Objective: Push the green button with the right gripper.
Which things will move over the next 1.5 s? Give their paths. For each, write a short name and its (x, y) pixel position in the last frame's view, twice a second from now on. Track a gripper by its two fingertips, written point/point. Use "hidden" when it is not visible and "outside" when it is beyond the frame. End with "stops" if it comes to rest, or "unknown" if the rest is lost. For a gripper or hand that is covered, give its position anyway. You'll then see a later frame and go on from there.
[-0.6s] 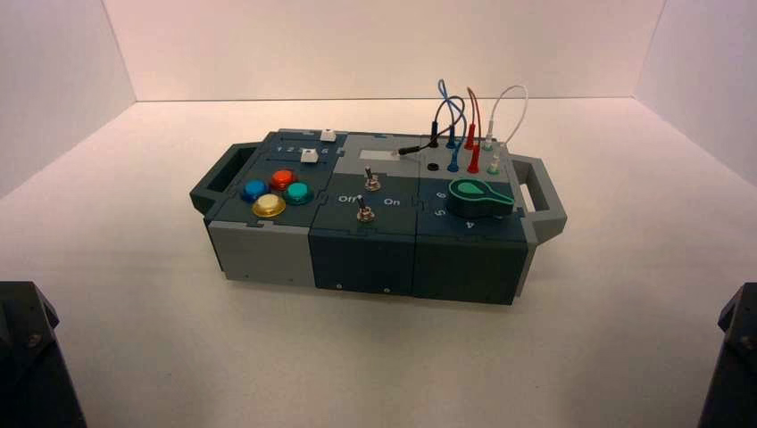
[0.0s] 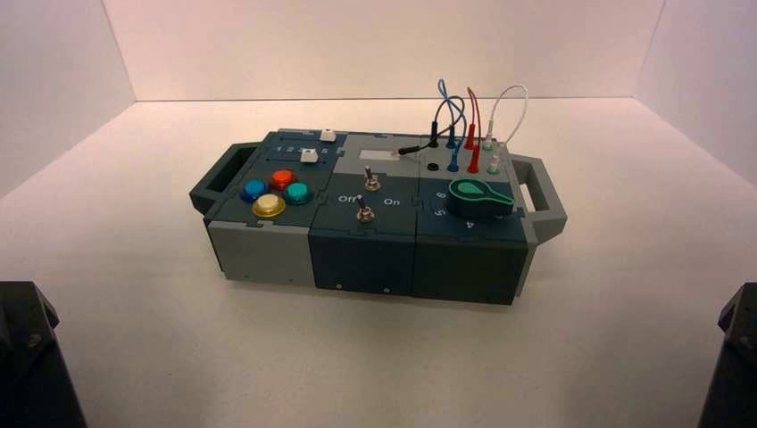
robot's left gripper: outside outside (165, 41)/(165, 41) (169, 42)/(169, 42)
robot's right gripper: outside outside (347, 81)/(347, 81) (291, 184)/(292, 184)

